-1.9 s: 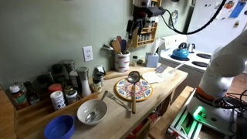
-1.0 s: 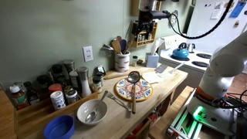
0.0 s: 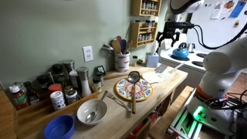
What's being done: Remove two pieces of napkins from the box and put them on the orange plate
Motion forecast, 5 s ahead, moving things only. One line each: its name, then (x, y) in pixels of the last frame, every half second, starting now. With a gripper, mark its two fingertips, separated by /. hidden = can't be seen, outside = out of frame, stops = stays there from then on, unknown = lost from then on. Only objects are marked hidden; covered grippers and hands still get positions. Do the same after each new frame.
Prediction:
blue tissue box: (152, 61) (152, 61) (152, 61) (152, 61) (152, 61) (152, 61) (152, 60) (153, 60) (153, 59) (156, 57) (154, 51)
white napkin: (156, 47) (156, 47) (156, 47) (156, 47) (156, 47) (156, 47) (156, 46) (156, 46) (157, 44) (159, 42) (159, 37)
gripper: (171, 47)/(160, 47) (169, 46)/(158, 45) (164, 44)/(154, 41) (161, 44)/(152, 40) (158, 47)/(154, 45) (158, 46)/(157, 46) (156, 45)/(156, 45) (157, 43)/(157, 43) (156, 40)/(156, 40) (158, 38)/(158, 38) (158, 30)/(158, 30)

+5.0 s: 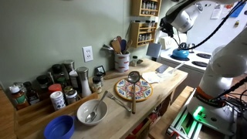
blue tissue box: (154, 51) (155, 53) (154, 54) (153, 56) (152, 57) (156, 57) (153, 60) stops
white napkin: (159, 37) (159, 38) (158, 39) (158, 40) (158, 40) (158, 40) (156, 40) (156, 38) (158, 36) (159, 34) (160, 30)
gripper: (158, 30)/(158, 30) (157, 32)/(157, 32) (157, 31)/(157, 31) (158, 32)/(158, 32) (158, 32)/(158, 31) (159, 30)/(159, 30) (157, 30)/(157, 30) (155, 29)/(155, 29) (159, 24)/(159, 23) (159, 20)/(159, 20) (161, 15)/(161, 15)

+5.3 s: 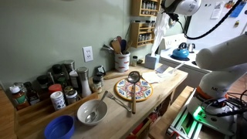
white napkin: (161, 28) (163, 23) (160, 22) (156, 23) (152, 24) (144, 37) (142, 40) (137, 56) (138, 74) (140, 79) (141, 77)
white napkin: (156, 46) (157, 42) (156, 46) (154, 51) (152, 56) (153, 60) stops
gripper: (162, 12)/(162, 12) (163, 7)/(163, 7) (165, 1)/(165, 1) (160, 10)/(160, 10) (152, 19)/(152, 19) (143, 33)/(143, 33) (142, 35)/(142, 35) (138, 50)/(138, 50) (138, 68)/(138, 68) (140, 76)/(137, 75) (144, 67)/(135, 65)

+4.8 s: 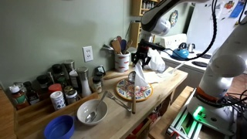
white napkin: (140, 77) (141, 77) (142, 79) (142, 92) stops
gripper: (141, 71)/(135, 70) (146, 64)/(134, 63) (146, 61)/(133, 61) (152, 55)/(139, 55) (161, 53)/(148, 53) (162, 52)/(149, 51) (158, 56)/(147, 54) (153, 57)/(144, 54) (150, 58)/(143, 55) (148, 60)/(144, 58) (146, 59)/(146, 59)

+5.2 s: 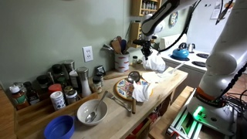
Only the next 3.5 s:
white napkin: (154, 62) (150, 64) (149, 67) (147, 64) (145, 61) (141, 67) (137, 76) (135, 80)
gripper: (147, 60)/(147, 60) (150, 59)/(150, 59) (155, 57)/(155, 57) (156, 52)/(156, 52) (149, 49)/(148, 49) (141, 52)/(141, 52) (145, 56)/(142, 57) (152, 51)/(142, 52)

